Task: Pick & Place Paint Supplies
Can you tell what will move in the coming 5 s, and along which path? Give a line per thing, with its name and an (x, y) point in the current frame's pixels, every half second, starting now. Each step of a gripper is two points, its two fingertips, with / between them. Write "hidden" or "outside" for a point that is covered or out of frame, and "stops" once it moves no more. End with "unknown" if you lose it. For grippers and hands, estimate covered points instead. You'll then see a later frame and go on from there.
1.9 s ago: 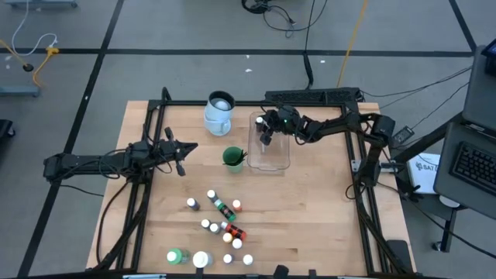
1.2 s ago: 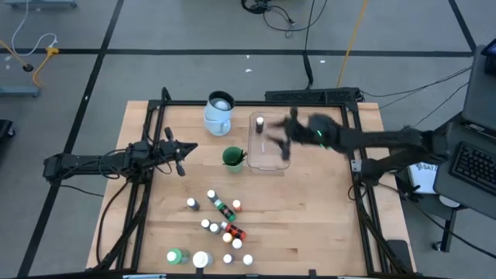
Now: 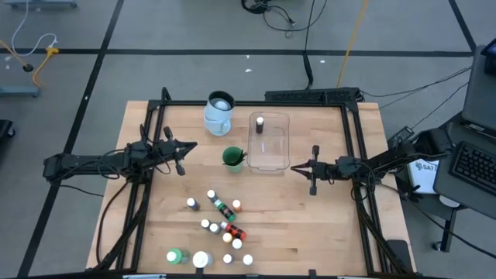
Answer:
orange paint bottle with white cap: (237, 206) (237, 206) (237, 206) (237, 206) (237, 206) (237, 206) (246, 195) (254, 170) (262, 145) (268, 125) (266, 124)
robot's right gripper: (290, 167)/(290, 167) (289, 167)/(289, 166) (252, 195)/(249, 188) (237, 210)/(231, 199) (236, 211)/(230, 199) (236, 210)/(232, 201) (243, 196)/(241, 190) (269, 134)/(270, 128) (264, 125)/(266, 121) (264, 120)/(267, 116) (262, 120)/(265, 116)

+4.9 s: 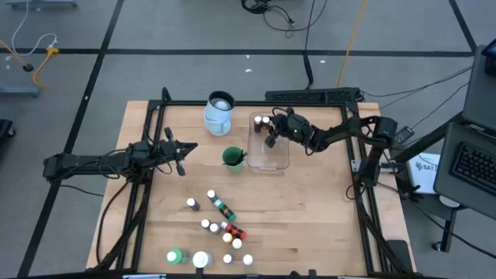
robot's right gripper: (262, 120)/(265, 117) (260, 120)/(265, 114) (255, 159)/(255, 151) (277, 198)/(276, 195) (274, 192)/(274, 191) (268, 185)/(267, 185) (260, 203)/(259, 198) (246, 253)/(240, 240) (248, 265)/(241, 252) (250, 266)/(242, 253) (248, 266)/(243, 258)

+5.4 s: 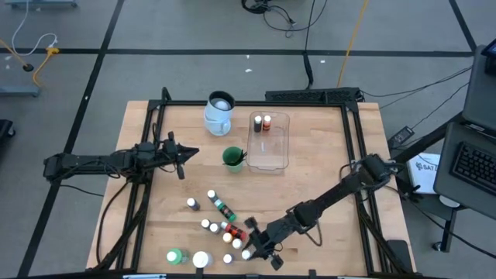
lavender paint bottle with white cap: (247, 254) (262, 185) (273, 139) (274, 129) (273, 127) (273, 125) stops
robot's right gripper: (246, 259)/(243, 253) (265, 166)/(266, 159) (272, 133)/(273, 127) (270, 127)/(272, 122) (272, 124)/(274, 119) (270, 123)/(273, 117) (267, 121)/(271, 113) (268, 146)/(269, 140) (279, 187)/(279, 184) (277, 185)/(277, 185) (273, 180)/(273, 180)

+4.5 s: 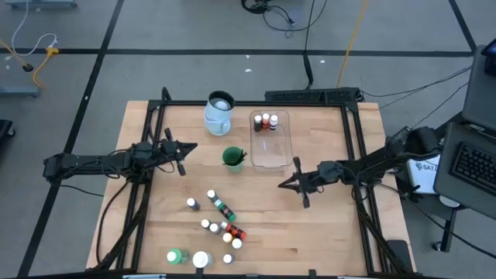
robot's right gripper: (277, 185)/(277, 185) (273, 180)/(273, 180) (262, 172)/(262, 171) (228, 185)/(225, 181) (219, 194)/(214, 185) (235, 188)/(231, 182) (272, 171)/(272, 169) (255, 194)/(254, 193) (240, 240)/(232, 227) (238, 253)/(230, 240) (237, 248)/(231, 236)

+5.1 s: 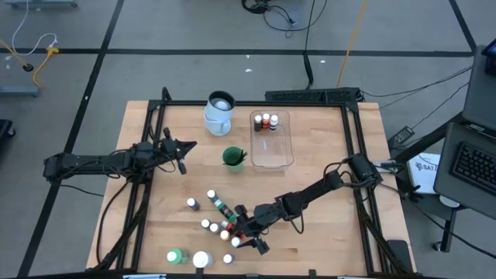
white paint bottle with dark label: (236, 242) (236, 242) (255, 197) (272, 154) (281, 125) (279, 122) (281, 123) (277, 129) (271, 139) stops
robot's right gripper: (236, 248)/(230, 236) (235, 247)/(232, 240) (240, 225)/(237, 219) (274, 141)/(276, 135) (278, 123)/(280, 118) (276, 122)/(278, 117) (279, 119)/(282, 114) (280, 115)/(285, 108) (274, 123)/(277, 116) (273, 128)/(272, 121) (271, 146)/(268, 140)

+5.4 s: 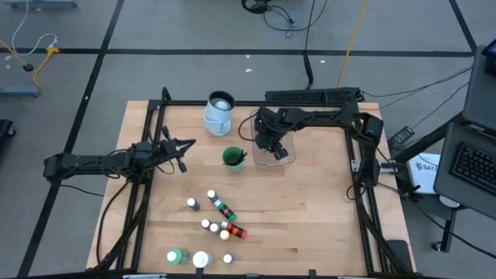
white paint bottle with dark label: (272, 143) hidden hidden hidden hidden (268, 132) (266, 131) (260, 131) stops
robot's right gripper: (265, 150)/(261, 143) (263, 147)/(260, 139) (267, 142)/(264, 134) (263, 143)/(262, 139) (259, 133)/(258, 128) (264, 128)/(264, 123) (258, 121)/(260, 117) (256, 126)/(257, 122) (255, 128)/(257, 122) (254, 129)/(256, 122) (275, 129)/(277, 121)

